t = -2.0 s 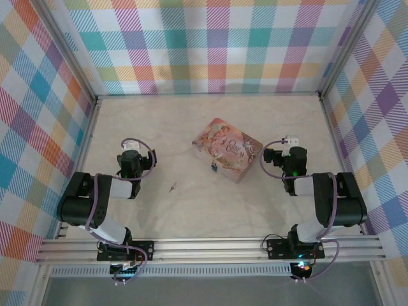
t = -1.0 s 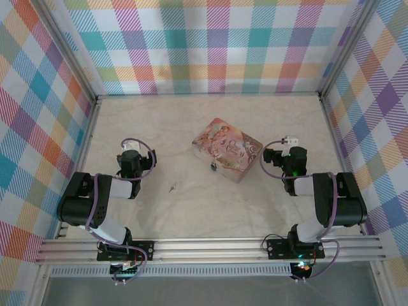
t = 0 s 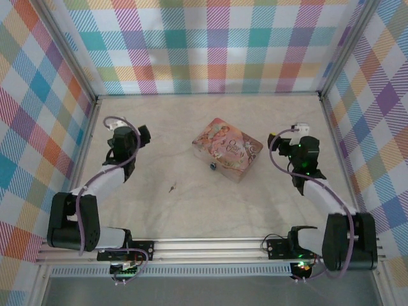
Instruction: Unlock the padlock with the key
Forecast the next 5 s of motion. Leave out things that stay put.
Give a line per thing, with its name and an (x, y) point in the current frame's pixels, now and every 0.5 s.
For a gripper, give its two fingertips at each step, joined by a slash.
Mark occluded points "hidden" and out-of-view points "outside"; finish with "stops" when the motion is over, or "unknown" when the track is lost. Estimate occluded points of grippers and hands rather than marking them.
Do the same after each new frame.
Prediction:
pink illustrated tin box: (227, 150) (227, 150) (227, 150) (228, 151) (228, 154) (229, 156) (226, 155) (221, 152) (219, 150) stops
small blue padlock: (214, 166) (214, 166) (214, 166) (216, 168) (221, 173) (225, 177) (224, 175) (222, 172) (219, 170) stops
robot's left gripper: (119, 137)/(140, 129) (137, 137)/(151, 123) (180, 132)/(193, 121) (198, 142)/(212, 134) (204, 159)/(219, 154) (198, 162)/(213, 158) (191, 161)/(203, 157) (189, 159)/(201, 155) (186, 153)/(199, 148) (188, 147)/(202, 141) (181, 146)/(198, 139)
robot's right gripper: (274, 134)/(296, 135) (281, 141)/(298, 154) (270, 151)/(284, 166) (263, 156)/(276, 171) (257, 149)/(269, 162) (249, 144)/(260, 155) (239, 142)/(251, 150) (236, 139)/(247, 147) (235, 136)/(246, 144) (235, 139)/(247, 147) (234, 140)/(246, 148)

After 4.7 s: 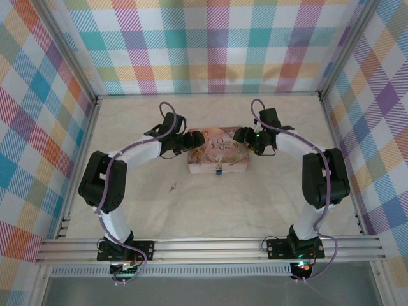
small metal key: (173, 187) (173, 187) (173, 187) (173, 187) (173, 187) (173, 187) hidden hidden hidden (211, 150) (215, 145)
robot's left gripper: (187, 147)/(201, 141) (174, 148)/(191, 140) (162, 174)/(177, 171) (168, 186)/(179, 184) (172, 188)/(176, 187) (171, 185)/(172, 185) (187, 159)/(187, 159) (203, 150)/(203, 150) (209, 150)/(209, 150) stops
robot's right gripper: (234, 140)/(246, 148) (236, 138)/(249, 146) (241, 150)/(252, 154) (233, 168)/(245, 170) (234, 169)/(246, 171) (235, 169)/(247, 171) (230, 161)/(242, 163) (224, 156)/(231, 156) (213, 154)/(219, 152) (213, 151)/(217, 150) (214, 148)/(214, 148)

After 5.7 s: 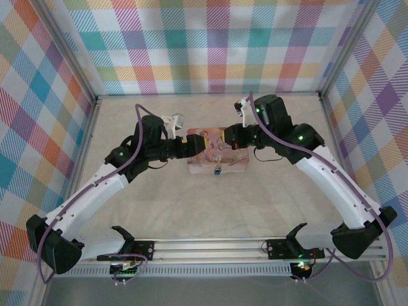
small metal key: (222, 138) (222, 135) (220, 134) (218, 132) (218, 129) (217, 126) (219, 124) (216, 125) (215, 124) (215, 123) (219, 125)
robot's left gripper: (193, 145)/(206, 143) (200, 140)/(210, 138) (210, 134)/(216, 134) (217, 136)/(219, 138) (218, 136)/(218, 138) (217, 136)/(218, 137) (216, 140)/(220, 137) (218, 133)/(219, 130) (218, 133)/(218, 131) stops
robot's right gripper: (223, 135)/(223, 135) (228, 133)/(228, 133) (221, 129)/(221, 129) (216, 126)/(217, 126) (218, 123)/(218, 123) (219, 122)/(219, 122) (222, 119)/(222, 119) (216, 119)/(216, 119) (213, 118)/(213, 118) (219, 118)/(219, 118) (220, 120)/(220, 120)

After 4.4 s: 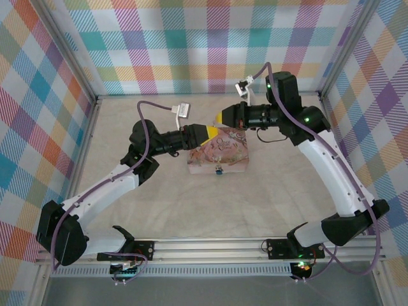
small metal key: (215, 123) (218, 125) (221, 127) (224, 129) (236, 149) (226, 155) (217, 159) (218, 159) (228, 150) (235, 129) (235, 106)
robot's left gripper: (217, 132)/(217, 131) (217, 133)/(217, 132) (214, 133)/(214, 133) (214, 136)/(214, 136) (211, 144)/(211, 144) (214, 160)/(214, 160) (215, 161)/(215, 161) (215, 161)/(215, 161) (203, 144)/(212, 143) (199, 135)/(209, 126) (206, 103)/(213, 91)
robot's right gripper: (218, 118)/(218, 118) (219, 120)/(220, 120) (222, 121)/(223, 121) (226, 125)/(227, 125) (239, 146)/(247, 147) (227, 151)/(230, 150) (219, 157)/(221, 156) (220, 158)/(220, 158) (230, 150)/(230, 150) (238, 128)/(239, 128) (235, 105)/(235, 105)

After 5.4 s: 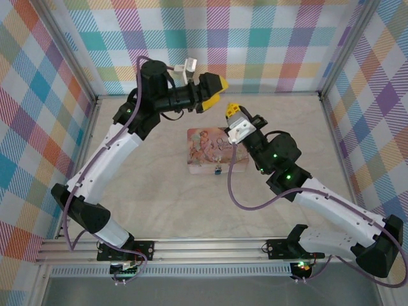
small metal key: (229, 105) (226, 105) (225, 106) (217, 114) (210, 130) (213, 138) (218, 141) (218, 140) stops
robot's left gripper: (220, 97)/(228, 86) (225, 102)/(231, 95) (227, 100)/(228, 100) (218, 105)/(219, 105) (208, 128)/(208, 128) (212, 137)/(212, 137) (218, 137)/(218, 137) (219, 136)/(219, 136) (218, 135)/(218, 135) stops
robot's right gripper: (230, 105)/(230, 105) (227, 106)/(227, 105) (226, 107)/(226, 106) (223, 120)/(236, 109) (224, 146)/(248, 134) (227, 152)/(236, 150) (223, 142)/(224, 142) (222, 140)/(221, 140) (221, 140)/(220, 139) (218, 139)/(217, 138) (217, 140)/(216, 139)

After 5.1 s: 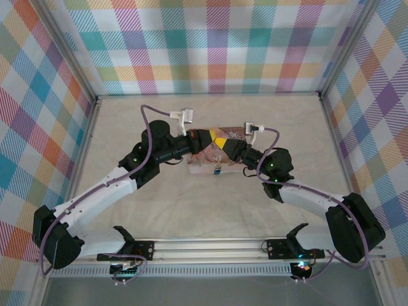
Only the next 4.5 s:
small blue padlock: (218, 170) (218, 170) (218, 170) (218, 170) (218, 170) (218, 170) (217, 170) (214, 170) (211, 170) (209, 171)
small metal key: (215, 140) (216, 142) (217, 143) (223, 146) (244, 150) (248, 150) hidden hidden hidden hidden
robot's left gripper: (215, 134)/(215, 134) (215, 134)/(215, 134) (214, 133)/(214, 133) (197, 133)/(206, 130) (183, 154)/(198, 149) (178, 159)/(197, 153) (177, 151)/(196, 143) (187, 147)/(204, 139) (185, 142)/(202, 133) (176, 143)/(193, 133)
robot's right gripper: (217, 140)/(216, 140) (216, 141)/(215, 141) (215, 141)/(215, 141) (223, 144)/(223, 144) (248, 150)/(248, 150) (254, 144)/(254, 144) (260, 147)/(261, 147) (252, 154)/(252, 154) (245, 163)/(245, 163) (256, 151)/(257, 151)

